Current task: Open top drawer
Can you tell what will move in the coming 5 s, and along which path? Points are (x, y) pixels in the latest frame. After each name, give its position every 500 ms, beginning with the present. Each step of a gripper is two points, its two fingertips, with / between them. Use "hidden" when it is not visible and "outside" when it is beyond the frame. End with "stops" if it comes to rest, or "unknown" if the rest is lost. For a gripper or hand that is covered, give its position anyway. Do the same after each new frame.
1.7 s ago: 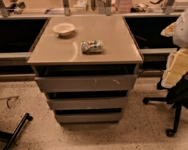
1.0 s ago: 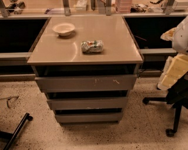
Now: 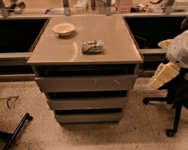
robot gripper with yellow fingers: (158, 45)/(150, 88) (146, 50)/(138, 89) (135, 52)/(129, 92) (124, 58)/(120, 97) (111, 71)/(110, 106) (110, 73)/(108, 107) (110, 73)/(107, 106) (110, 71)/(106, 104) (109, 71)/(104, 102) (107, 72)/(102, 102) (105, 73)/(101, 104)

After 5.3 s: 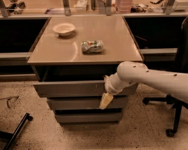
robot gripper with yellow fingers: (105, 76)/(102, 108) (104, 77)/(102, 110) (103, 80)/(103, 116) (102, 78)/(102, 113) (102, 79)/(102, 113) (101, 81)/(102, 116) (100, 84)/(103, 120) (100, 83)/(102, 117) (100, 82)/(101, 115) (101, 82)/(101, 114) (101, 81)/(101, 113)

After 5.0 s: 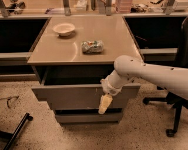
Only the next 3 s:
gray top drawer: (86, 85) (86, 86) (86, 86) (86, 87) (86, 88) (86, 89) (85, 91)
robot gripper with yellow fingers: (101, 81)/(101, 113) (101, 82)/(101, 115) (101, 83)/(101, 116) (101, 84)/(101, 117) (101, 86)/(101, 118) (101, 88)/(102, 119) (102, 91)/(103, 124)

